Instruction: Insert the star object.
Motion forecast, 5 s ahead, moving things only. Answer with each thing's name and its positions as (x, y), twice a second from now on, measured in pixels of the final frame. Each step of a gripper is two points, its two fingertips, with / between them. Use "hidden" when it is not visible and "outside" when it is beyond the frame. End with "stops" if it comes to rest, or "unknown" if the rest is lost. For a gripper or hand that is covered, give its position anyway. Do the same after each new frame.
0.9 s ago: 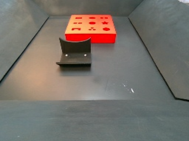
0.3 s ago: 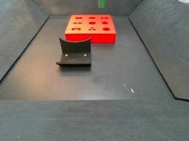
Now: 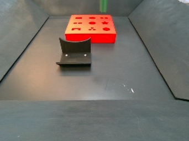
green star peg: (103, 5) (104, 6) (104, 7) (104, 8) (104, 9) (105, 10) stops

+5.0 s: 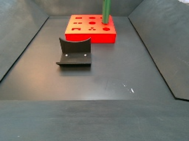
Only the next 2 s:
green star peg: (106, 10) (106, 11) (107, 12) (108, 14) (109, 15)
red block with shaped holes: (91, 29) (91, 29) (92, 29) (94, 28) (95, 28)
robot gripper: outside (104, 2)/(111, 1) (104, 5)/(112, 4) (104, 8)/(113, 7) (105, 11)/(113, 9)

